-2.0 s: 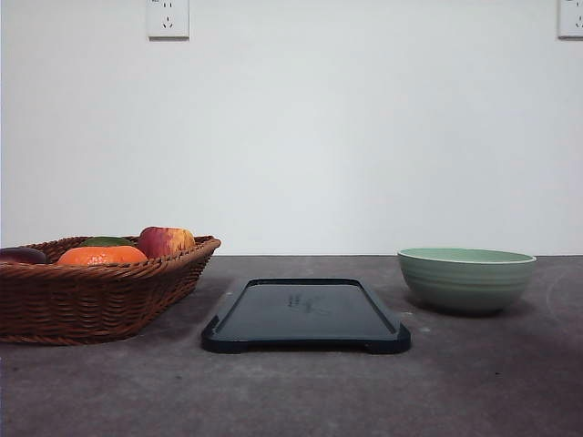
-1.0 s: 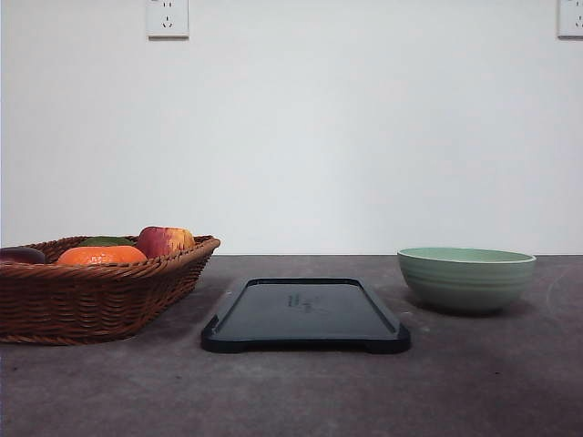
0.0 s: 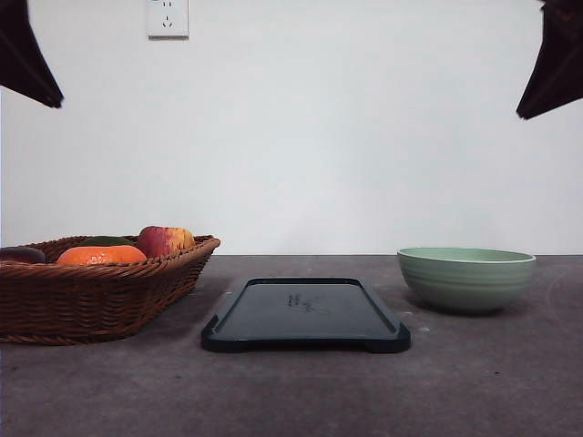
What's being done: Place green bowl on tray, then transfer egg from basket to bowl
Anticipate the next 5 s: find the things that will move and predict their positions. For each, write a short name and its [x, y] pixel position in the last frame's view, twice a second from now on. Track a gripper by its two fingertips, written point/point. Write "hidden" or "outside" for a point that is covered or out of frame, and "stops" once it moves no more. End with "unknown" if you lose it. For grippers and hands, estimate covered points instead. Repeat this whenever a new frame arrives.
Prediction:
green bowl: [466, 280] [466, 280] [466, 280] [466, 280] [467, 273] [453, 216] [346, 160] [294, 229] [297, 272] [293, 277] [293, 277]
robot's left gripper: [61, 99]/[61, 99] [64, 113]/[90, 98] stops
robot's right gripper: [513, 116]/[514, 117] [494, 128]/[526, 141] [510, 138]/[545, 150] [499, 207]/[532, 215] [518, 287]/[518, 287] [506, 210]/[506, 210] [366, 155]/[366, 155] [334, 231]/[334, 231] [333, 269]/[344, 271] [330, 232]/[351, 235] [309, 152]/[328, 157]

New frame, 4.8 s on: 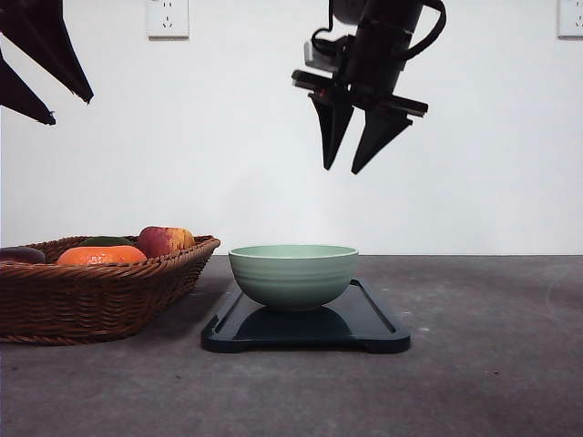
brown egg: hidden hidden hidden hidden hidden hidden hidden hidden hidden [118, 154] [181, 151]
robot's left gripper: [62, 116]/[88, 100] [62, 115]/[88, 100] [61, 116]/[88, 100] [44, 129]/[75, 115] [81, 174]/[116, 167] [91, 231]/[127, 230] [94, 282]/[130, 282] [97, 288]/[132, 289] [105, 290]/[117, 291] [106, 234]/[118, 234] [186, 146]/[197, 143]
robot's right gripper: [321, 172]/[340, 176] [317, 118]/[336, 124] [412, 142]/[434, 147] [493, 141]/[518, 146] stops

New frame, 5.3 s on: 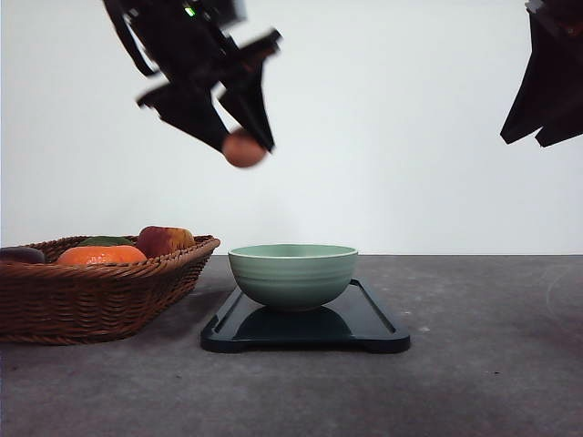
brown egg: [244, 147] [284, 210] [295, 242] hidden hidden hidden hidden hidden hidden hidden hidden
robot's left gripper: [254, 153]/[265, 150] [295, 214]/[306, 213] [306, 267]/[317, 267] [297, 288]/[320, 289] [298, 271]/[323, 272] [280, 232]/[313, 230] [215, 163]/[249, 154] [51, 167]/[93, 151] [19, 174]/[22, 173] [15, 171]/[18, 170] outside
robot's right gripper: [496, 141]/[522, 145] [496, 141]/[522, 146] [496, 141]/[522, 146] [496, 141]/[522, 146] [496, 141]/[522, 146] [497, 143]/[523, 147] [498, 144]/[524, 148] [498, 144]/[524, 148] [516, 154]/[518, 154] [509, 145]/[510, 145] [508, 144]/[510, 144]

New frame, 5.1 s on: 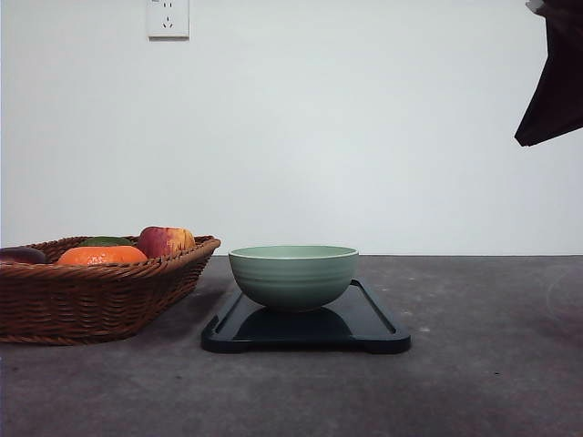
robot's right gripper: [508, 144]/[510, 144] [507, 142]/[509, 143] [507, 142]/[509, 142] outside outside outside stops

